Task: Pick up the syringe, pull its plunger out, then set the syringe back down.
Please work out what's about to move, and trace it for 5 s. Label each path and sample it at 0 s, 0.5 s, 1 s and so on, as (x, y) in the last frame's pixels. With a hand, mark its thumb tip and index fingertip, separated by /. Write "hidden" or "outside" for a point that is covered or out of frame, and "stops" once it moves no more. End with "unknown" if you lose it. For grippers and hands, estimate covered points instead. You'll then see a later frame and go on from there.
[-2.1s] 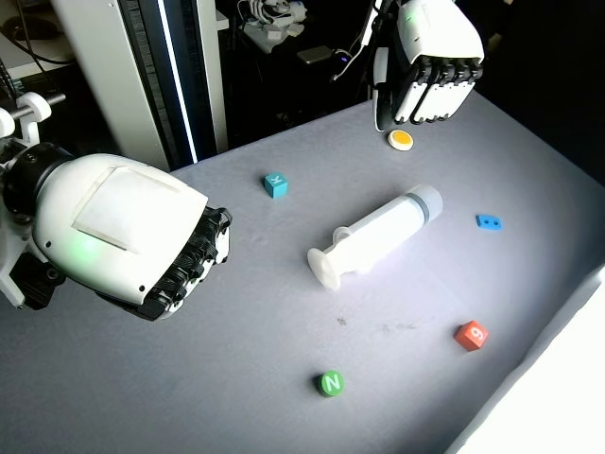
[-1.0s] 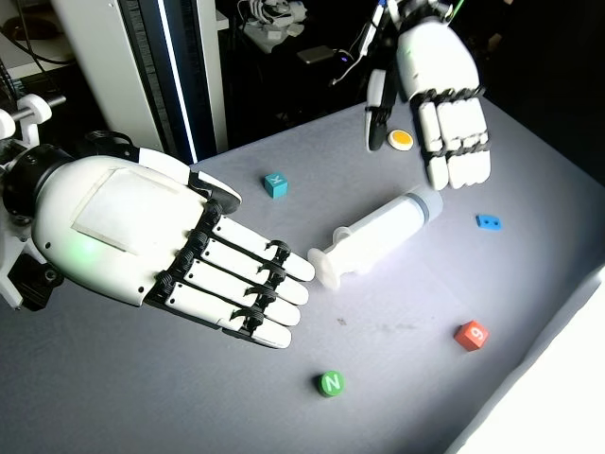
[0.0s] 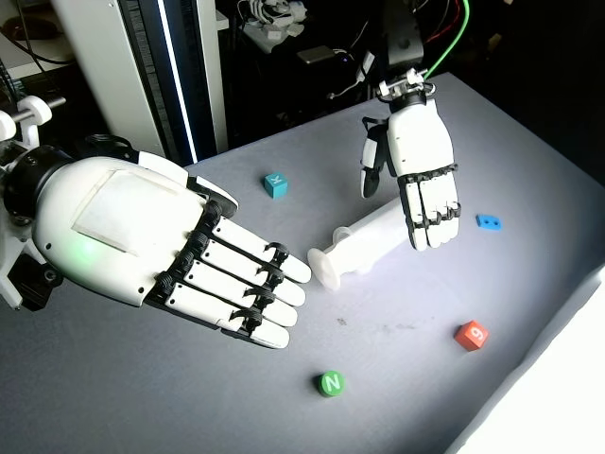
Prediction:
large white plastic syringe: (375, 236) (375, 236) (374, 235) (371, 233) (359, 226) (357, 212) (361, 201) (358, 194) stops
left robot hand: (236, 208)/(310, 276) (236, 208)/(309, 276) (236, 208)/(309, 276) (237, 207)/(308, 276) (240, 204)/(309, 275) (259, 185)/(323, 269) (280, 169)/(357, 252) (276, 194)/(375, 246) (289, 206)/(382, 251) (294, 217)/(363, 246) (292, 222)/(341, 245)
right robot hand: (367, 197)/(420, 249) (359, 206)/(409, 250) (352, 215)/(398, 251) (343, 221)/(387, 252) (329, 214)/(372, 247) (324, 204)/(367, 242) (329, 190)/(373, 237) (326, 181)/(370, 232) stops

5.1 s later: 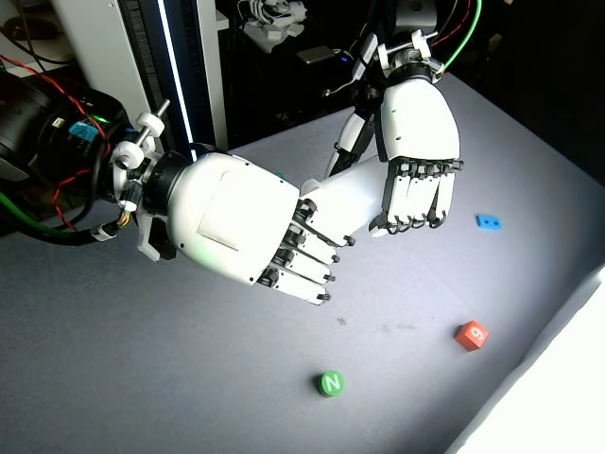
large white plastic syringe: (358, 192) (351, 195) (343, 198) (333, 205) (323, 211) (320, 214) (320, 217) (320, 220) (323, 224) (325, 228) (326, 231)
left robot hand: (291, 223)/(337, 245) (275, 221)/(322, 251) (259, 219)/(306, 257) (244, 224)/(286, 268) (230, 230)/(267, 279) (227, 229)/(263, 292) (238, 209)/(281, 324) (249, 188)/(300, 356) (252, 186)/(304, 362) stops
right robot hand: (327, 179)/(372, 234) (324, 177)/(370, 233) (322, 176)/(368, 233) (321, 176)/(368, 233) (322, 176)/(368, 233) (325, 177)/(372, 234) (328, 179)/(376, 233) (332, 180)/(380, 233) (333, 187)/(378, 235) (334, 195)/(373, 238) (324, 203)/(364, 241)

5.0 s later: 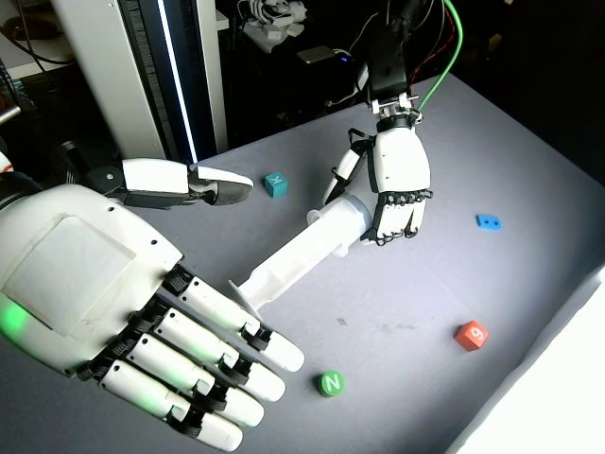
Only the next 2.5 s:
large white plastic syringe: (326, 231) (319, 232) (315, 233) stops
left robot hand: (252, 188)/(302, 365) (252, 190)/(302, 365) (252, 193)/(300, 364) (250, 196)/(295, 362) (249, 200)/(291, 359) (248, 202)/(288, 358)
right robot hand: (324, 203)/(364, 241) (318, 206)/(356, 243) (312, 201)/(356, 244) (308, 182)/(369, 243) (304, 163)/(382, 242) (302, 151)/(389, 241)

